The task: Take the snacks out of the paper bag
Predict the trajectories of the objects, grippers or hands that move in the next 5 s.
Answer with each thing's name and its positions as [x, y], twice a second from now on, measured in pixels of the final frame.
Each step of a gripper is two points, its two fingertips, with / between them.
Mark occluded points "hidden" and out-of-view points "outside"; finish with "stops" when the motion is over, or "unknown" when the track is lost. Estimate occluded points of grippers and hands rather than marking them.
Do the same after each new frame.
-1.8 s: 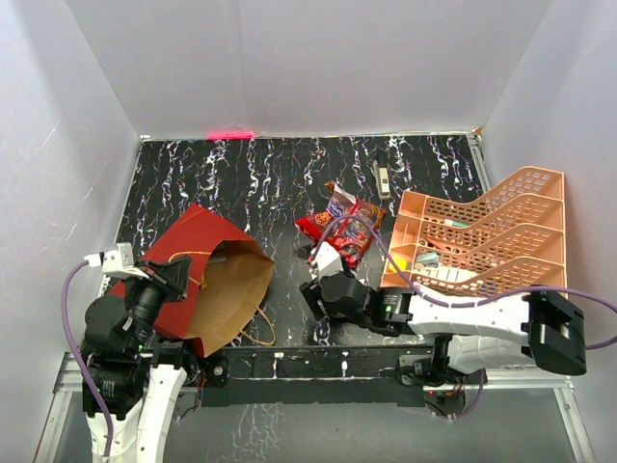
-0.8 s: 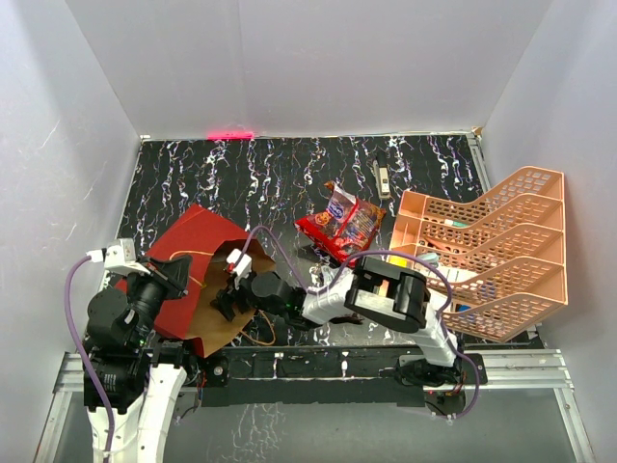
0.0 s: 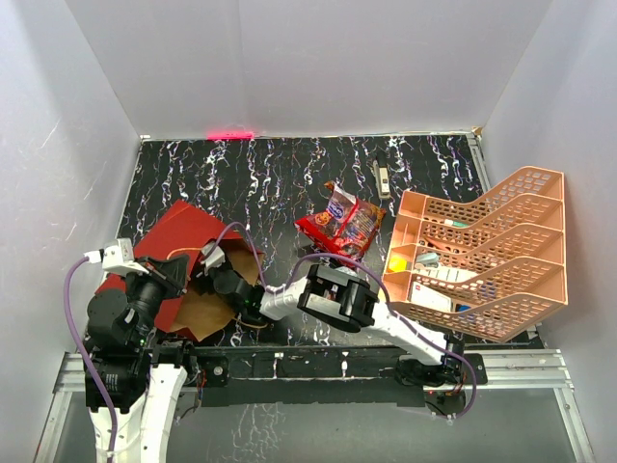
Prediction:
purple candy packet: hidden hidden hidden hidden hidden [186, 283] [214, 277] [243, 285] [290, 308] [306, 308] [315, 291]
robot's right gripper: [193, 271]/[209, 259] [217, 268]/[222, 264] [179, 285]/[198, 269] [170, 279]/[193, 269] [174, 275]/[180, 273] [199, 267]/[201, 266] [224, 264]/[226, 263] [238, 263]/[240, 262] [288, 301]/[289, 300] [319, 285]/[320, 284] [327, 272]/[333, 269]

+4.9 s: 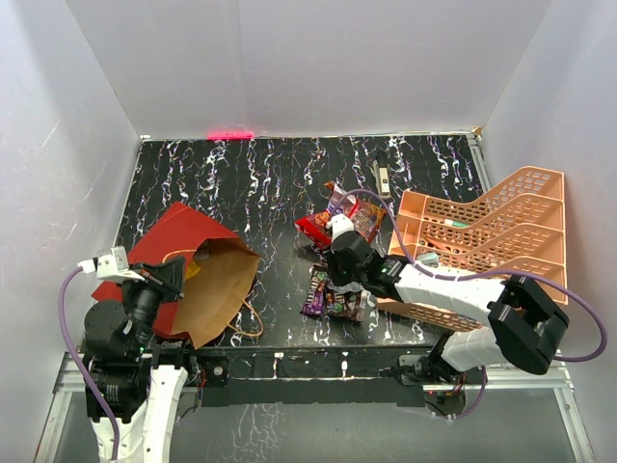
yellow candy packet: [191, 271] [191, 271] [191, 271] [191, 271] hidden hidden [207, 260] [244, 285] [305, 275] [317, 269] [317, 267]
robot's right gripper: [327, 272]/[331, 271] [315, 268]/[340, 255] [285, 269]/[310, 252] [207, 296]/[224, 267] [174, 275]/[196, 251] [181, 262]/[189, 254] [210, 266]/[213, 263] [248, 296]/[250, 293] [314, 282]/[318, 280] [326, 285]/[335, 281] [304, 282]/[325, 266]

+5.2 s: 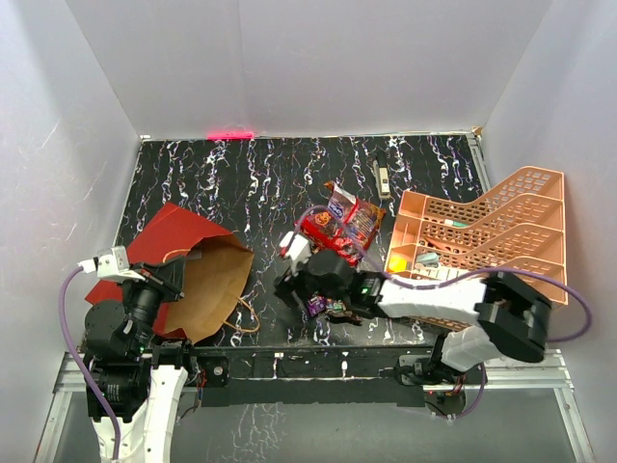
red paper bag: [175, 272] [175, 272] [165, 281] [187, 259] [204, 250] [202, 262] [197, 269] [187, 273] [196, 276] [192, 273] [186, 269]
robot's left gripper: [182, 255]/[182, 255] [183, 256]/[183, 256] [184, 261]/[184, 261] [181, 257]/[181, 257] [187, 253]/[187, 253] [197, 251]/[197, 251] [199, 256]/[199, 256] [193, 253]/[193, 253] [196, 252]/[196, 252] stops
robot's right gripper: [274, 293]/[290, 270] [200, 301]/[210, 273] [177, 266]/[197, 241] [204, 249]/[228, 232] [222, 259]/[245, 238] [203, 282]/[215, 253] [183, 279]/[187, 251] [209, 273]/[213, 246] [220, 285]/[215, 260] [206, 286]/[195, 264] [191, 260]/[186, 245]

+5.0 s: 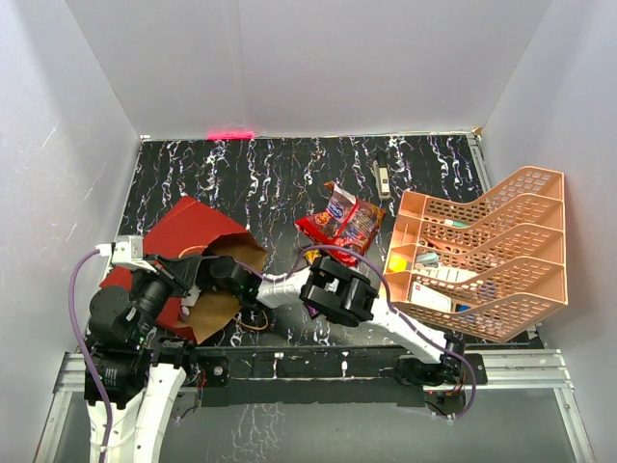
red paper bag: [186, 269] [186, 270] [186, 270] [191, 270] [199, 272] [205, 275] [209, 278] [211, 280] [208, 278] stops
robot's right gripper: [191, 261]/[185, 245] [202, 248]/[201, 246] [204, 258]/[204, 256] [190, 273]/[198, 253] [177, 260]/[195, 234] [193, 261]/[207, 246] [210, 262]/[214, 258] [230, 277]/[232, 274] [241, 292]/[243, 290] [307, 270]/[308, 269] [328, 271]/[339, 266]

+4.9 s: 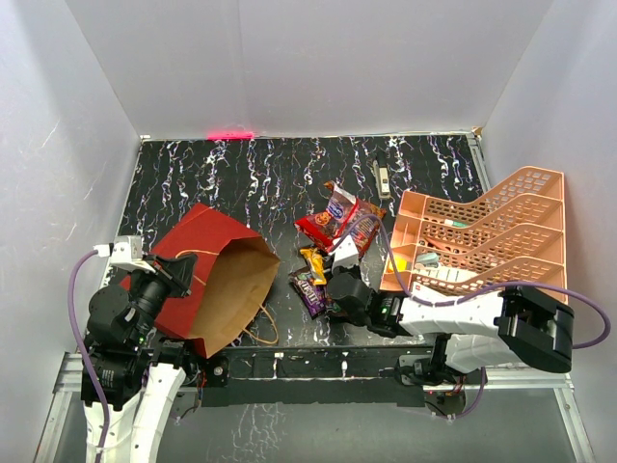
red paper bag: [205, 277] [205, 277] [205, 277] [207, 274] [218, 257] [206, 265] [197, 265] [198, 264] [200, 268] [201, 266] [206, 265]
robot's left gripper: [194, 254]/[194, 254] [195, 254]/[195, 254] [195, 254]/[195, 254] [196, 254]/[196, 254] [193, 250]/[193, 250] [193, 250]/[193, 250] [195, 245]/[195, 245] [200, 245]/[200, 245] [218, 247]/[218, 247] [216, 248]/[216, 248] [199, 243]/[199, 243]
robot's right gripper: [329, 269]/[337, 266] [301, 278]/[315, 268] [224, 295]/[230, 285] [223, 252]/[226, 250] [252, 226]/[256, 224] [204, 287]/[211, 271] [187, 296]/[192, 270] [187, 289]/[180, 268] [164, 285]/[155, 268] [170, 271]/[168, 268] [206, 280]/[205, 278]

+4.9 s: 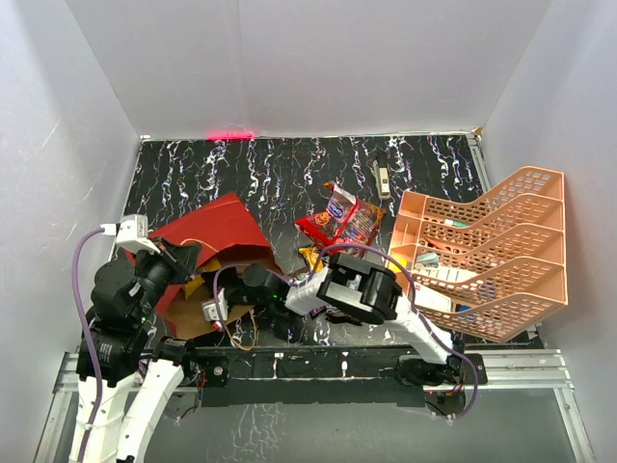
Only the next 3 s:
red paper bag: [205, 265] [209, 264] [209, 253] [214, 238] [187, 251] stops
yellow candy packet: [201, 278] [228, 272] [304, 237] [325, 244] [330, 259] [333, 274] [334, 275]
robot's left gripper: [199, 244]/[199, 244] [195, 231]/[195, 231] [181, 199]/[181, 199] [158, 184]/[158, 184] [145, 240]/[148, 235] [123, 258]/[141, 228] [96, 245]/[130, 223]
robot's right gripper: [202, 279]/[201, 277] [234, 275]/[235, 272] [315, 242]/[317, 240] [332, 257]/[335, 257] [340, 267]/[342, 266] [321, 273]/[353, 262] [344, 233]/[383, 224]

